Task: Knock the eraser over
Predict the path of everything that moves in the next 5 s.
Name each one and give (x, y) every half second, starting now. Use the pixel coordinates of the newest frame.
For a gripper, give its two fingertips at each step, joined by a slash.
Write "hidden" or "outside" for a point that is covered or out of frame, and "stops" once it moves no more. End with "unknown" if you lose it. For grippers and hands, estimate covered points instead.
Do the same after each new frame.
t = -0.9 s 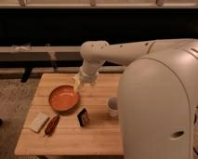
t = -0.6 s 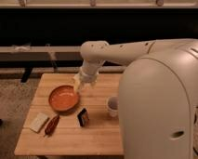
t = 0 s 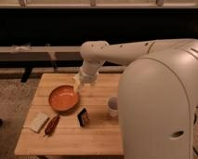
robot's right gripper: (75, 93)/(91, 89) (75, 93)/(91, 89) (75, 93)/(91, 89) (75, 93)/(91, 89) (75, 93)/(91, 89) (75, 96)/(91, 92) (73, 106)/(90, 98) (74, 115)/(90, 103) (73, 122)/(89, 112) (72, 125)/(90, 116) (68, 122)/(85, 114)

